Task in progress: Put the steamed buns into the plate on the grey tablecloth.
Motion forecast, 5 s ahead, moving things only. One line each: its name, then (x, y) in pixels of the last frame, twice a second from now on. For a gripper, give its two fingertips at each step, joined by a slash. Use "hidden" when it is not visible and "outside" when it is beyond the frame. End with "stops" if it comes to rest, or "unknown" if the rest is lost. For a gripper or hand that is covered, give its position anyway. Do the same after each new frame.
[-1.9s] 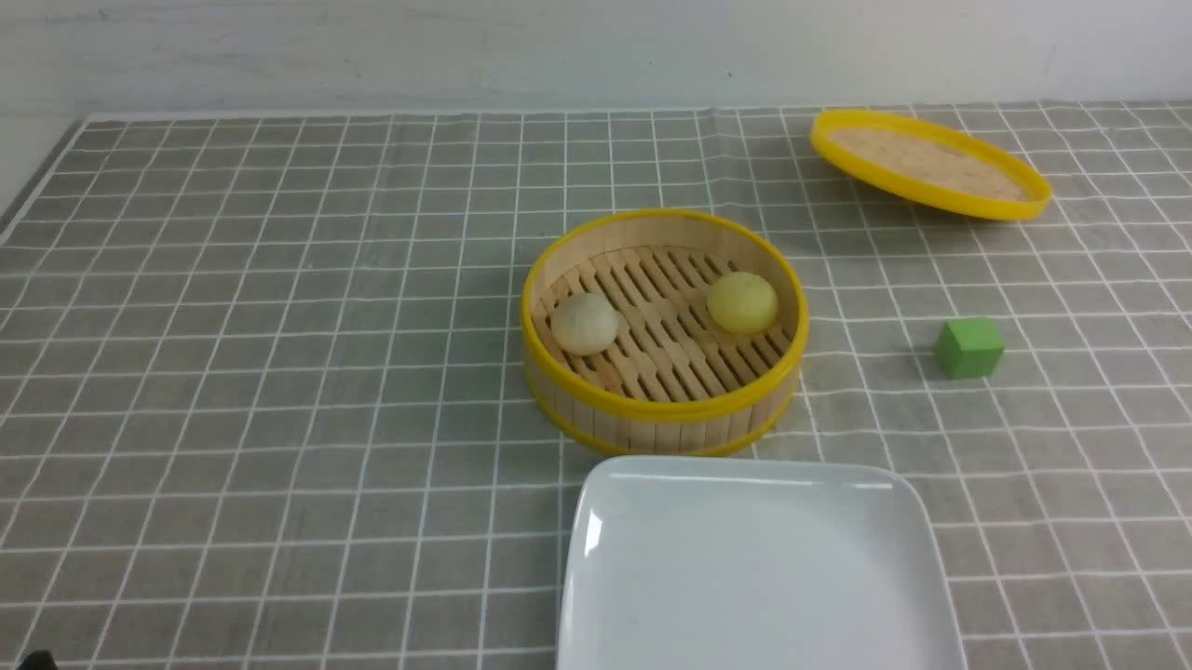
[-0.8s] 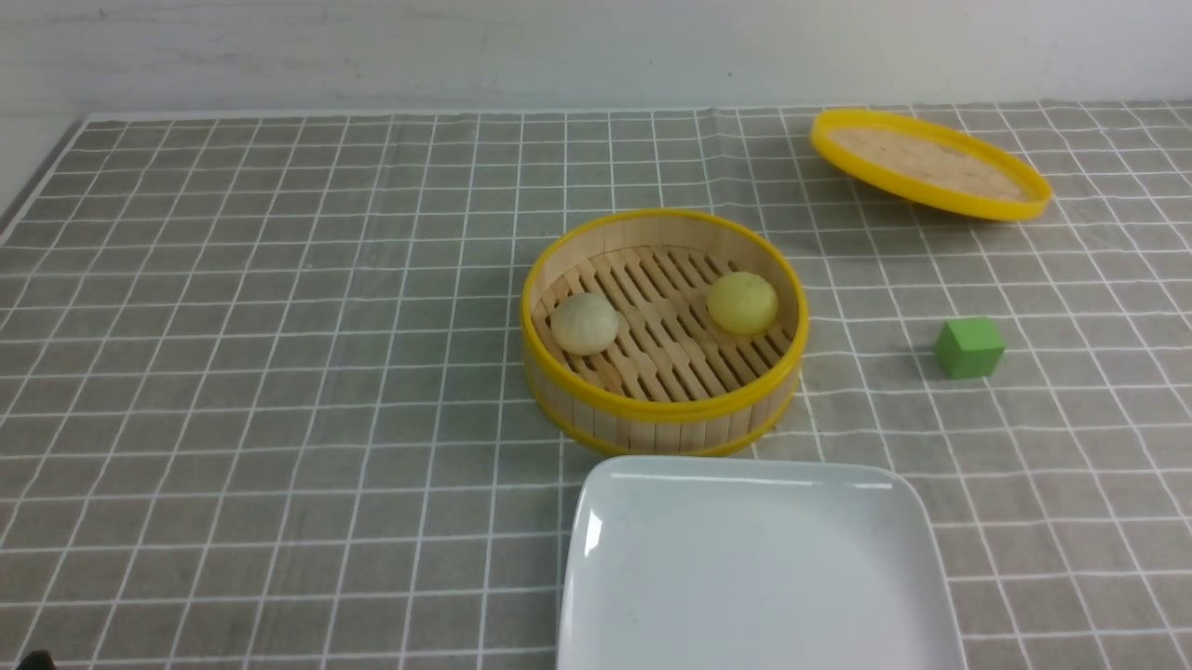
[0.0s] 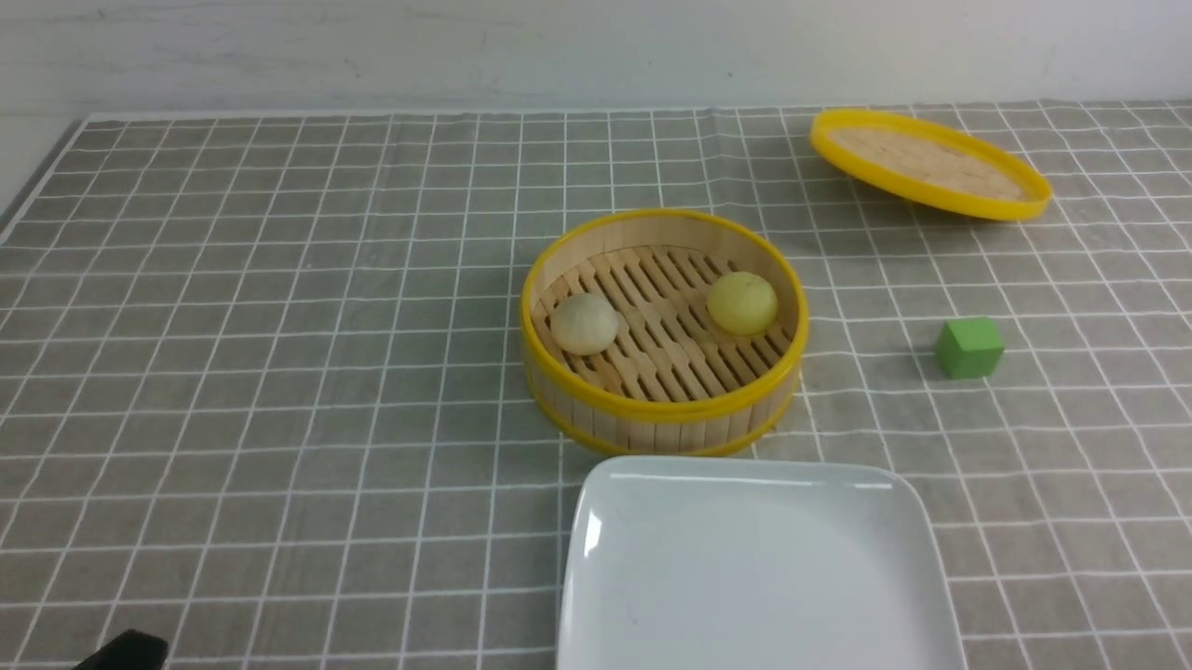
yellow steamed bun: (741, 303) (741, 303) (741, 303) (741, 303) (741, 303) (741, 300) (865, 382) (876, 548) (850, 610) stops
robot's left gripper: outside/(145, 650) (72, 575)/(77, 560) (146, 668)/(146, 668) (161, 633)/(165, 631) (156, 638)/(166, 634) (153, 646)/(168, 639) (150, 661)/(170, 652) (136, 656)/(160, 645) (125, 567)/(166, 550) (359, 446)/(406, 427) (559, 286)/(613, 284)
robot's right gripper: outside outside (1110, 515)/(1111, 516) (813, 356)/(828, 356) (721, 277)/(767, 262) (724, 290)/(742, 284) (854, 217)/(858, 216) (850, 567)/(860, 563) (811, 560)/(864, 535) (1081, 490)/(1081, 490) outside

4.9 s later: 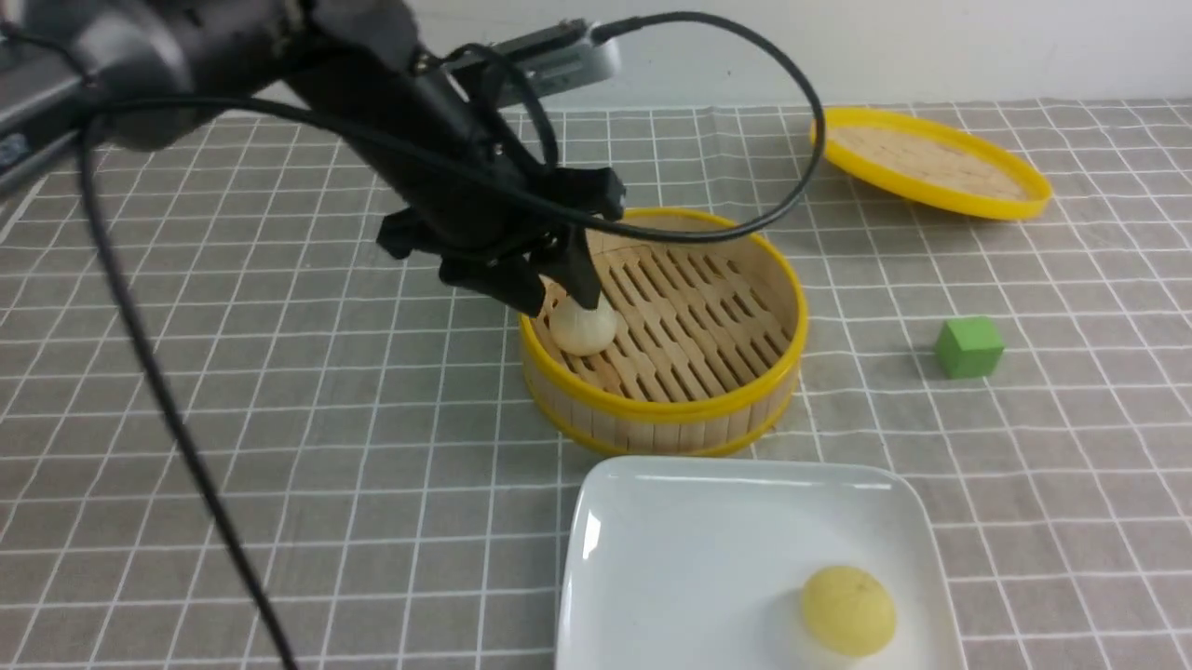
white steamed bun: (583, 324) (583, 324) (587, 322) (656, 220) (687, 592) (678, 605) (669, 617) stops
robot's left gripper: (545, 304)/(596, 298) (558, 296)/(611, 310) (589, 312)/(593, 312) (649, 208)/(654, 209) (688, 574)/(694, 577) (659, 579)/(723, 601) (689, 481)/(778, 506) (713, 470)/(756, 483) (716, 468)/(743, 476) (681, 332)/(681, 333) (488, 227)/(489, 228)

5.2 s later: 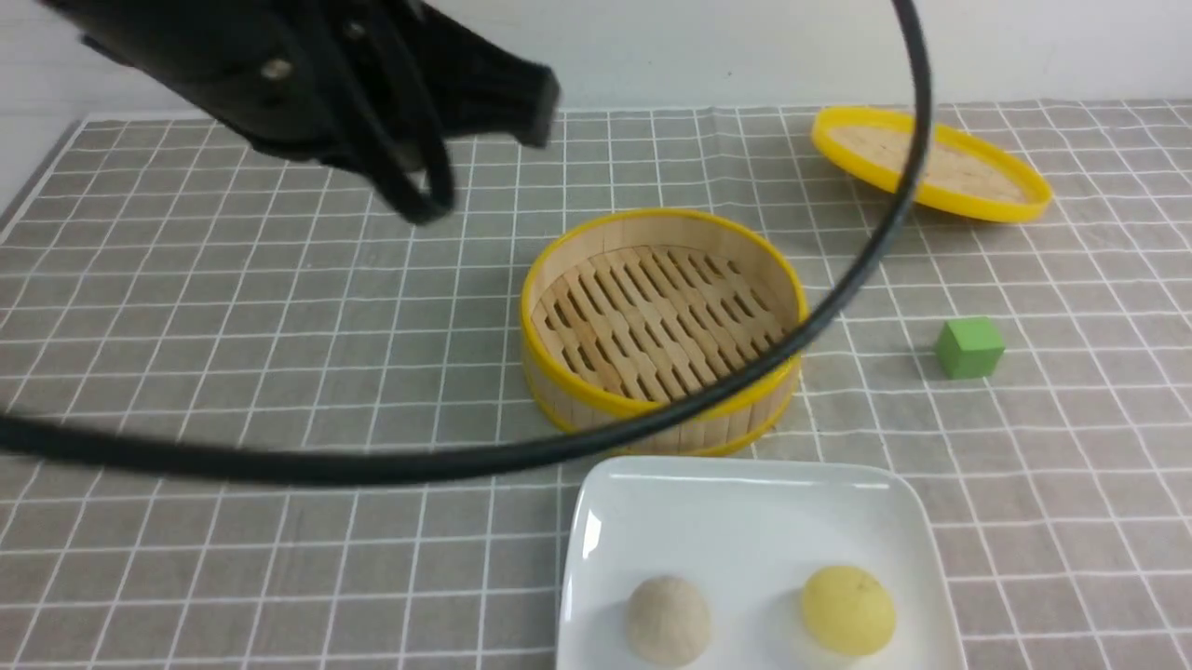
robot's left gripper: (404, 139)/(405, 140) outside (186, 513)/(187, 513) (388, 482)/(390, 483) (279, 503)/(284, 504) (14, 629)/(24, 628) outside stops

